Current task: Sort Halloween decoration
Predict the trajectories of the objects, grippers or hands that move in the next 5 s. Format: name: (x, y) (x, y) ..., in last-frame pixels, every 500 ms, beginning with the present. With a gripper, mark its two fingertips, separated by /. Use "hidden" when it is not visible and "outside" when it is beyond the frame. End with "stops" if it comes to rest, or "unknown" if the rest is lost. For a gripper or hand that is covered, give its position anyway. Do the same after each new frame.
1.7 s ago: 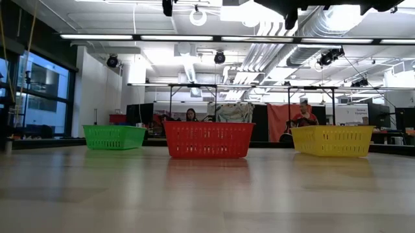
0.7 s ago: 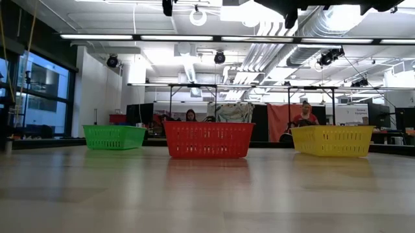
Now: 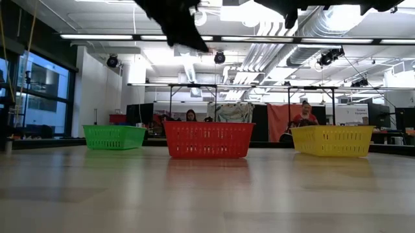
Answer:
robot's left gripper: (207, 53)/(207, 53) (211, 132)/(211, 132) (206, 138)/(206, 138) (210, 119)/(213, 115) (199, 20)/(201, 11) (199, 4)/outside (193, 5)/outside (132, 63)/(139, 62) (96, 105)/(106, 103) (92, 121)/(101, 118) (98, 144)/(105, 141)
robot's right gripper: outside outside/(254, 0) outside/(254, 3) outside/(254, 5) outside/(254, 2) outside outside outside outside/(259, 10) (255, 22)/(260, 31) (256, 30)/(260, 39)

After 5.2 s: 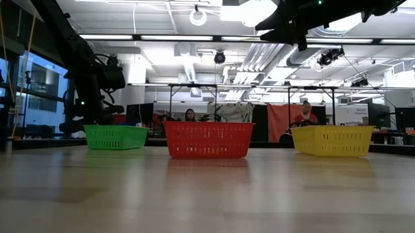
robot's left gripper: (99, 147)/(105, 143) (94, 149)/(95, 148) (91, 146)/(91, 146) (90, 135)/(90, 135) (86, 139)/(89, 137) (85, 143)/(93, 139) (87, 148)/(96, 144) (84, 152)/(94, 150) (90, 143)/(91, 142) (86, 138)/(95, 137) (97, 138)/(107, 138)
robot's right gripper: (256, 30)/(260, 39) (256, 30)/(260, 39) (256, 30)/(260, 39) (256, 30)/(260, 39) (255, 30)/(260, 39) (256, 31)/(260, 39) (256, 31)/(260, 40) (257, 38)/(262, 46) stops

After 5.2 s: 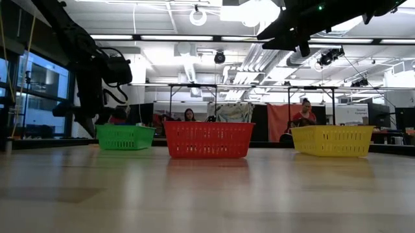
green plastic basket: (125, 137) (124, 137) (121, 137) (117, 137) (115, 137) (115, 137) (116, 137) (118, 137) (122, 137) (126, 137) (126, 137)
small orange Halloween decoration: (95, 145) (95, 145) (83, 146) (72, 147) (66, 147) (66, 147) (68, 147) (76, 136) (101, 94) (126, 52) (164, 11)
robot's left gripper: (95, 136)/(100, 136) (96, 144)/(96, 144) (82, 144)/(82, 144) (69, 147)/(69, 147) (74, 132)/(74, 132) (58, 142)/(68, 143) (63, 150)/(77, 152) (66, 151)/(67, 151) (84, 129)/(84, 129) (129, 50)/(129, 50) outside
robot's right gripper: (257, 40)/(262, 48) (258, 40)/(262, 49) (257, 40)/(262, 49) (257, 40)/(262, 49) (257, 40)/(262, 50) (257, 40)/(262, 50) (257, 41)/(262, 50) (260, 49)/(265, 58) (259, 45)/(264, 54) (254, 18)/(258, 30) outside/(253, 5)

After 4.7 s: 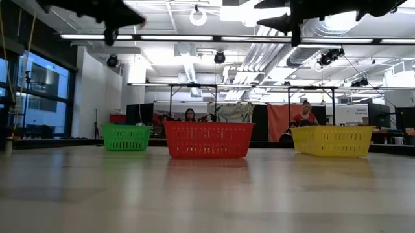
small orange Halloween decoration: (142, 25) (179, 3) (184, 5) (195, 38) hidden hidden hidden hidden hidden hidden hidden
robot's left gripper: (146, 22)/(146, 22) outside outside (210, 27)/(210, 27) (213, 116)/(213, 116) (206, 147)/(206, 147) (211, 142)/(212, 142) (202, 119)/(205, 117) (192, 65)/(196, 57) (182, 28)/(184, 16) (180, 29)/(183, 19)
robot's right gripper: (254, 10)/(256, 23) outside outside outside outside outside outside outside outside outside/(253, 4) outside/(254, 9)

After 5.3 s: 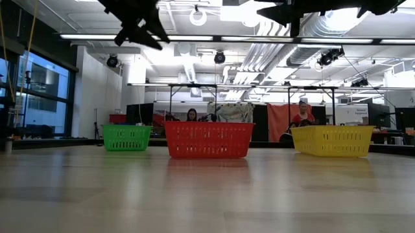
robot's left gripper: (162, 49)/(169, 44) (138, 105)/(144, 104) (111, 132)/(118, 131) (108, 134)/(116, 133) (111, 135)/(118, 134) (109, 137)/(116, 136) (106, 142)/(113, 142) (103, 145)/(110, 146) (109, 144)/(109, 144) (111, 129)/(111, 129) (142, 90)/(142, 90)
robot's right gripper: (254, 0)/(256, 13) (256, 33)/(261, 43) (257, 36)/(262, 46) (258, 39)/(263, 49) (258, 39)/(263, 49) (258, 39)/(263, 49) (258, 40)/(263, 50) (258, 42)/(264, 52) stops

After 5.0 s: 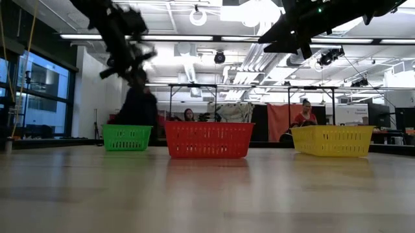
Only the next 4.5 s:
round red-orange Halloween decoration: (145, 90) (180, 8) (173, 3) hidden hidden (195, 30) (218, 59) hidden hidden hidden
robot's left gripper: (142, 90)/(142, 90) (176, 12)/(176, 12) outside outside (168, 5)/(168, 5) (195, 26)/(195, 26) (212, 89)/(212, 89) (206, 136)/(206, 136) (205, 140)/(204, 141) (200, 97)/(200, 100)
robot's right gripper: (259, 44)/(264, 51) (255, 32)/(259, 43) outside outside outside outside outside outside stops

